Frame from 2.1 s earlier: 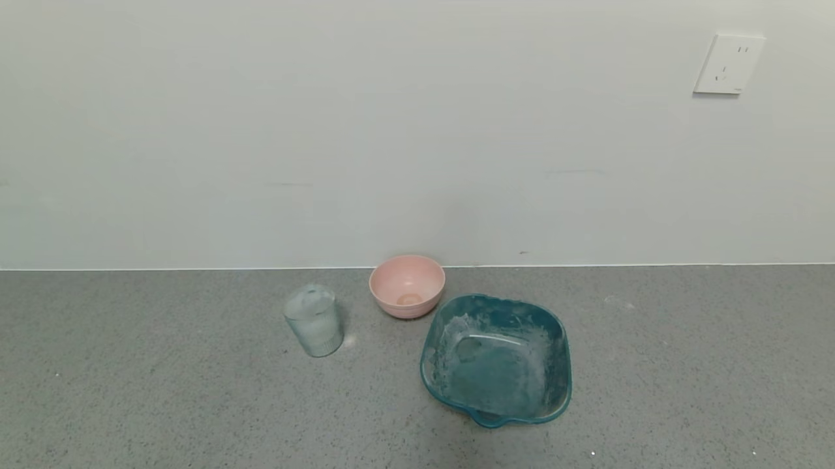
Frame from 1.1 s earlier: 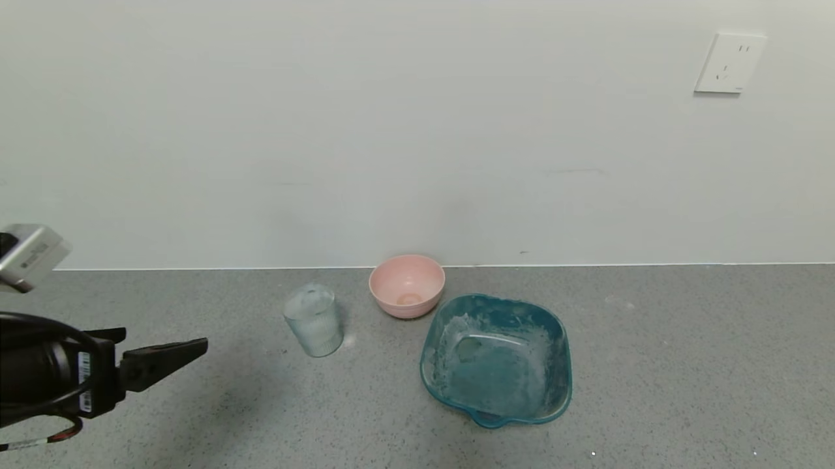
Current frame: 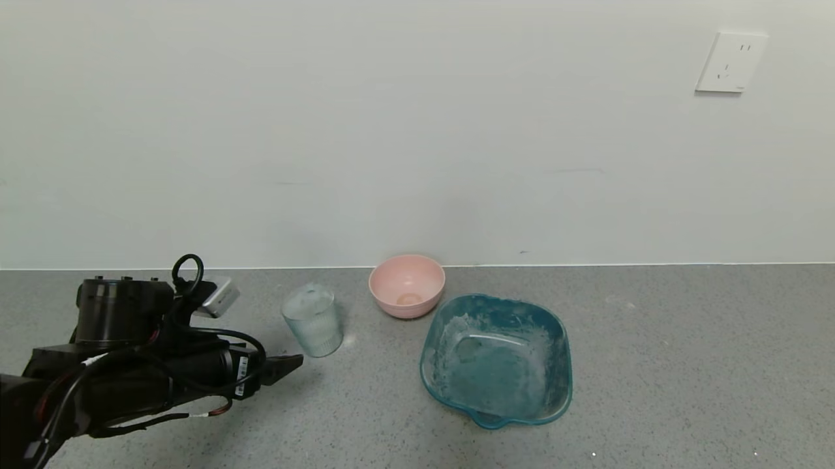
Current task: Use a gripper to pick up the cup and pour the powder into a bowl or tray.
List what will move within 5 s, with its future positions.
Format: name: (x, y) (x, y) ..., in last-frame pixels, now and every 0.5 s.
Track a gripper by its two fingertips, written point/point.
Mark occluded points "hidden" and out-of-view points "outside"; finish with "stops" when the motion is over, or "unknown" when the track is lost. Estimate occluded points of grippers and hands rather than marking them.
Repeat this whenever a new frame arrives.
robot's left gripper: (241, 347)/(297, 357) (254, 343)/(307, 352) (269, 333)/(320, 344) (278, 339)/(328, 349) (281, 332)/(331, 341) (288, 321)/(336, 330) (291, 318)/(339, 327) (294, 316)/(341, 324) (301, 318)/(337, 325) (301, 319)/(336, 326) (297, 310)/(333, 317)

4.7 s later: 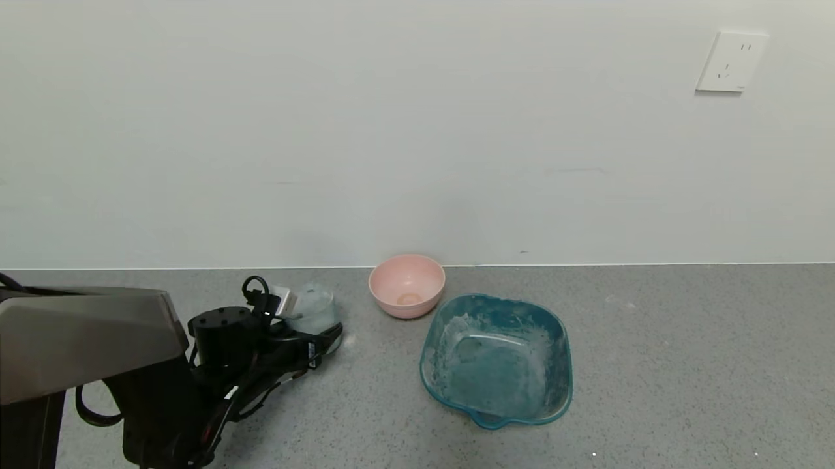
translucent plastic cup: (314, 319) (309, 294) (306, 251) (326, 238) (350, 231) (361, 233) (370, 237) (369, 243) stops
robot's left gripper: (300, 318)/(335, 325) (293, 294)/(330, 300) (288, 248)/(328, 256) (311, 225)/(349, 240) (330, 220)/(365, 241) (344, 218)/(377, 243) (349, 225)/(377, 253) (349, 230)/(372, 261) (347, 229)/(365, 263) (345, 229)/(359, 264) (346, 227)/(355, 263)

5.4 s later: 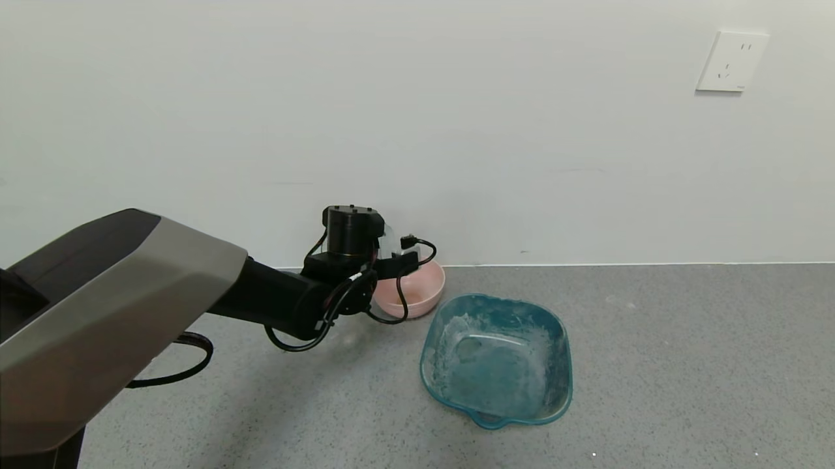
robot's left gripper: (351, 228)/(357, 264) (353, 230)/(355, 267) (352, 230)/(351, 267) (356, 229)/(354, 265) (360, 227)/(355, 264) (367, 227)/(360, 263) stops

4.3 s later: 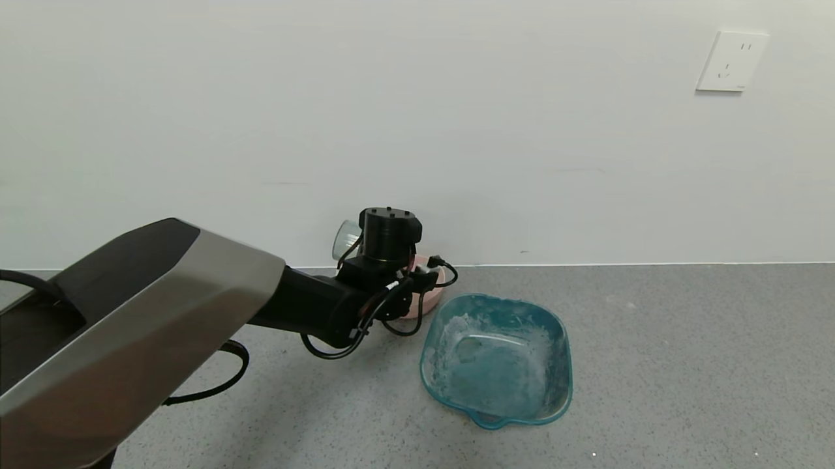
translucent plastic cup: (376, 250) (374, 251) (372, 251) (368, 251) (365, 251) (348, 244) (344, 239) (347, 236) (333, 251) (324, 262) (291, 255)
robot's left gripper: (369, 225)/(359, 262) (368, 226)/(356, 263) (368, 226)/(356, 263) (367, 225)/(356, 262) (357, 225)/(350, 263) (333, 224)/(338, 263) (328, 222)/(345, 258) (331, 221)/(358, 252) (309, 237)/(341, 266) (298, 256)/(336, 279) (269, 253)/(312, 268)

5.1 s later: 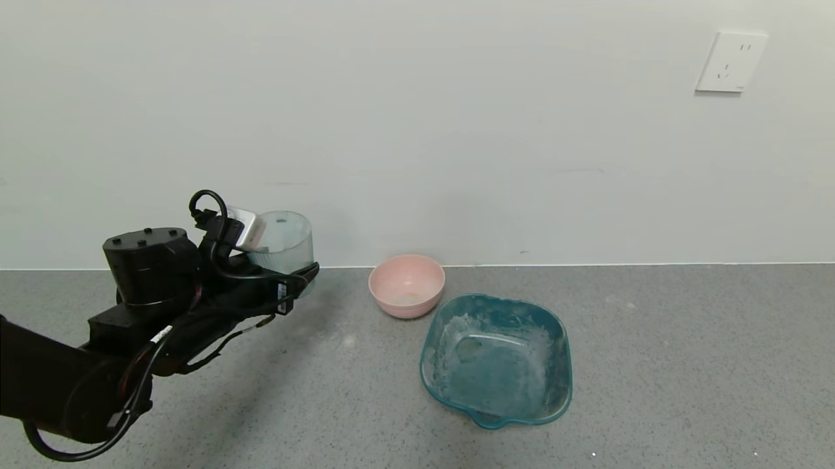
translucent plastic cup: (282, 253) (279, 268) (283, 287) (288, 298) (292, 310) (296, 319) stops
robot's left gripper: (265, 252)/(309, 264) (265, 271)/(308, 277) (269, 288)/(311, 292) (277, 299)/(316, 300) (279, 311)/(316, 312) (282, 319)/(318, 319) (282, 321)/(319, 322) (279, 321)/(323, 322) (265, 316)/(316, 319) (220, 287)/(282, 291) (115, 251)/(201, 254)

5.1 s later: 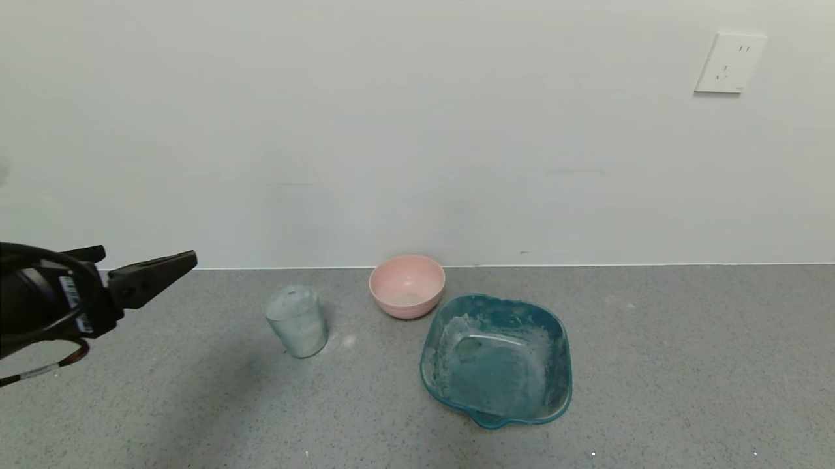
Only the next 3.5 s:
robot's left gripper: (99, 251)/(189, 253) outside/(44, 293) outside outside outside outside outside outside

